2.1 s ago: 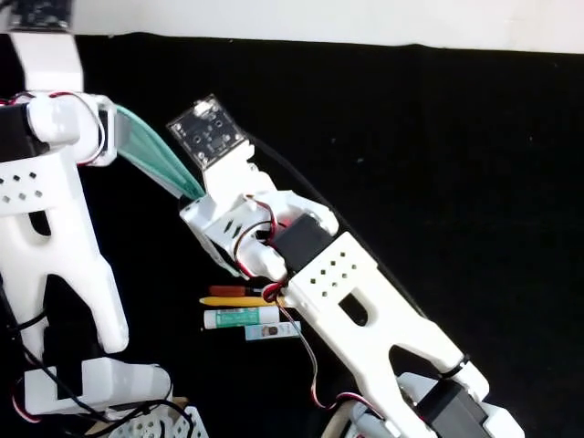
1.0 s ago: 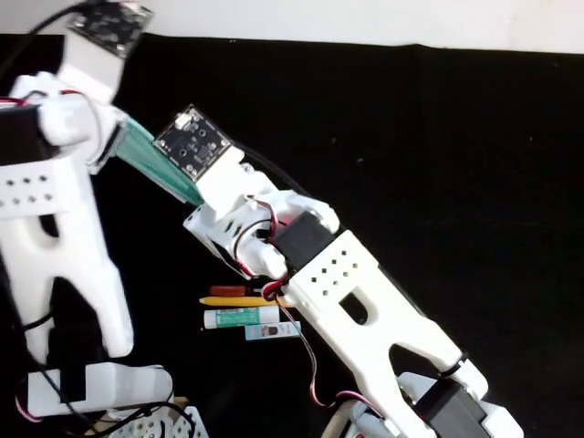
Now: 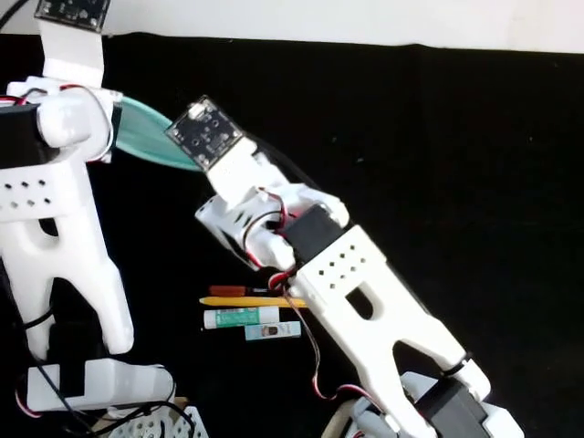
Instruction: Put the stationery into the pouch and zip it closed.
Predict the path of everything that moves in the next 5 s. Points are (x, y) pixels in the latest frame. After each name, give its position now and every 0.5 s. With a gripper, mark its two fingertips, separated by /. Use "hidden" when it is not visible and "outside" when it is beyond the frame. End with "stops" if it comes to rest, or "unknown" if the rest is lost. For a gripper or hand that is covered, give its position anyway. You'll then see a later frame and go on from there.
mint-trimmed mesh pouch: (167, 141) (172, 118) (186, 121) (202, 131) (219, 141) stops
green and white glue stick: (241, 317) (241, 317) (241, 317) (241, 317) (241, 317) (241, 317) (241, 317) (241, 317) (241, 316) (242, 309) (246, 275)
left gripper: (113, 115)/(114, 109) (109, 106)/(107, 99) (123, 108)/(121, 102) (142, 113)/(139, 106) (160, 118)/(158, 111) stops
right gripper: (212, 211)/(243, 182) (257, 166)/(292, 150) (266, 183)/(301, 167) (267, 217)/(300, 197) (268, 250)/(299, 228) (271, 286)/(298, 249) (269, 313)/(289, 265) (257, 324)/(269, 275) (252, 326)/(260, 289) (250, 320)/(255, 295) (250, 289)/(260, 269)

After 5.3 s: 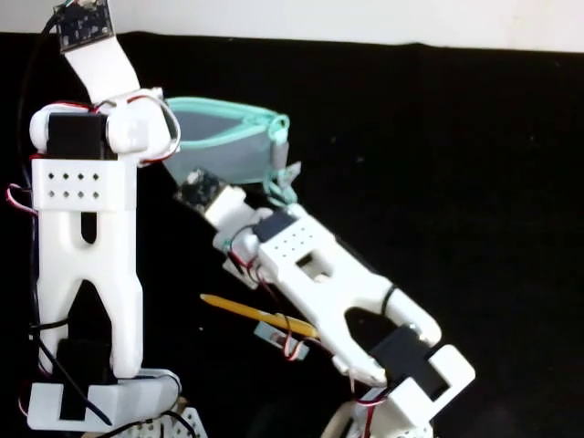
mint-trimmed mesh pouch: (219, 142) (219, 142) (219, 142) (219, 142) (219, 142) (219, 142) (219, 142) (216, 142) (211, 141) (199, 136) (197, 134)
green and white glue stick: (248, 255) (259, 244) (263, 226) (257, 176) (234, 95) (213, 61) (193, 26) (189, 34) (182, 46) (167, 69) (163, 61)
brown-capped black marker: hidden hidden hidden (270, 201) (243, 121) (221, 90) (200, 59) (201, 102) (202, 136) hidden hidden
left gripper: (161, 116)/(158, 109) (160, 115)/(157, 109) (161, 116)/(158, 109) (161, 116)/(158, 109) (161, 116)/(158, 109) (161, 116)/(158, 109) (161, 116)/(158, 109) (157, 115)/(154, 109) (151, 114)/(148, 108) (139, 111)/(135, 105) (138, 110)/(134, 103)
right gripper: (250, 270)/(263, 253) (254, 258)/(271, 239) (254, 239)/(275, 220) (244, 192)/(273, 172) (214, 109)/(256, 86) (193, 74)/(234, 54) (173, 39)/(212, 23) (171, 46)/(208, 31) (166, 58)/(201, 45) (154, 84)/(185, 69) (148, 78)/(180, 62)

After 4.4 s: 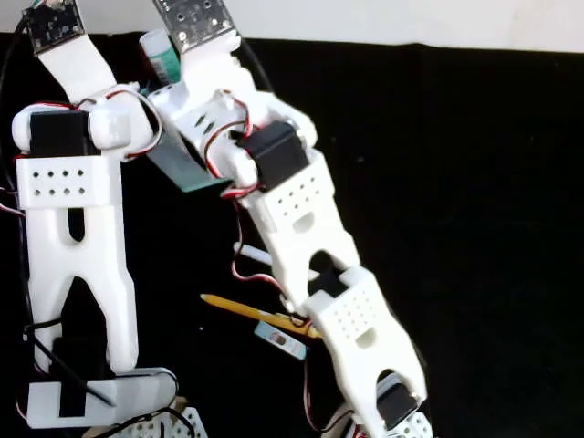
green and white glue stick: (168, 71) (164, 62) (157, 58) (163, 60) (169, 96) (175, 133) (181, 169) stops
right gripper: (155, 86)/(186, 70) (150, 78)/(182, 63) (143, 76)/(174, 59) (147, 78)/(186, 57) (160, 63)/(201, 46) (172, 48)/(217, 35) (185, 34)/(232, 25) (230, 40)/(278, 34) (242, 81)/(286, 71) (254, 120)/(295, 104) (274, 188)/(308, 165)

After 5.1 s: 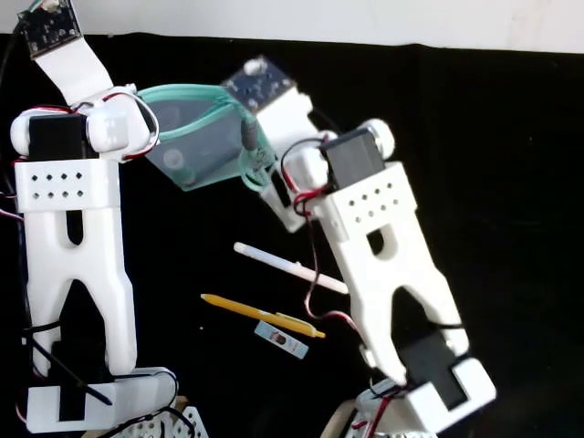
yellow pen: (264, 317) (264, 317) (264, 317) (264, 317) (263, 313) (260, 307) (258, 303) (257, 302) hidden hidden hidden
light blue eraser: (281, 340) (281, 340) (281, 340) (276, 339) (269, 334) (266, 328) (265, 326) hidden hidden (265, 322) (283, 304)
right gripper: (278, 201)/(311, 176) (274, 275)/(301, 243) (266, 326)/(285, 287) (258, 340)/(275, 302) (254, 335)/(271, 301) (252, 329)/(268, 297) (249, 324)/(265, 296) (248, 322)/(263, 296) (250, 321)/(264, 297) (252, 319)/(266, 297) (268, 298)/(282, 281)

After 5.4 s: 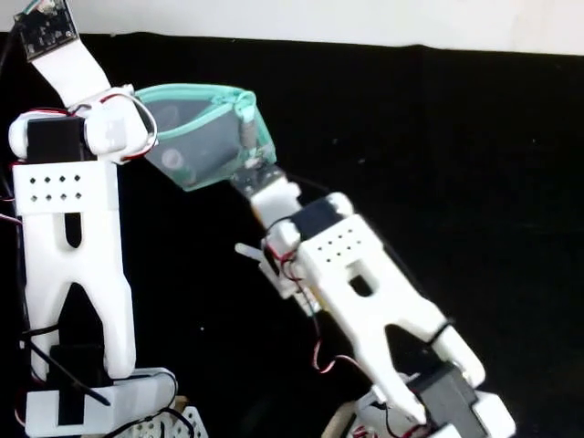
yellow pen: (287, 258) (257, 184) (226, 110) (202, 66) (188, 66) (177, 68) hidden hidden (219, 157) stops
light blue eraser: (297, 290) (257, 204) (217, 118) (187, 69) (174, 77) (166, 86) (174, 92) (187, 134) (195, 164) stops
right gripper: (280, 281)/(296, 268) (235, 195)/(265, 181) (189, 110)/(235, 93) (158, 64)/(211, 45) (150, 76)/(197, 57) (146, 89)/(187, 69) (151, 97)/(197, 73) (167, 80)/(215, 61) (192, 76)/(239, 61) (220, 109)/(264, 90) (240, 161)/(277, 136)

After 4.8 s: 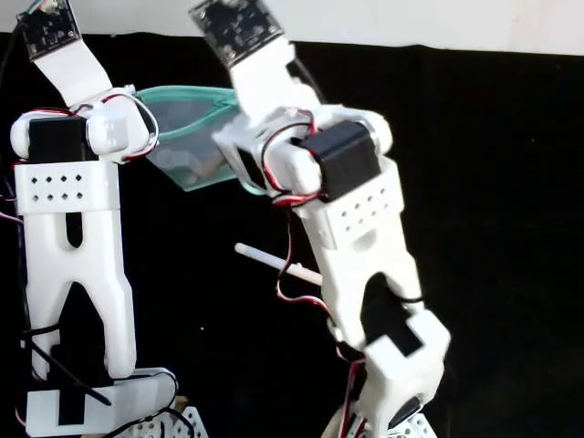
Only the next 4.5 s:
pastel pink and white pen: (292, 268) (292, 268) (292, 268) (292, 268) (292, 268) (294, 265) (299, 267) (305, 281) (293, 257) (270, 178)
right gripper: (231, 136)/(271, 112) (253, 199)/(286, 172) (273, 247)/(301, 217) (285, 262)/(309, 232) (280, 269)/(300, 241) (276, 266)/(288, 247) (279, 265)/(285, 254) (282, 275)/(289, 265) (276, 252)/(285, 242) (259, 181)/(272, 170)

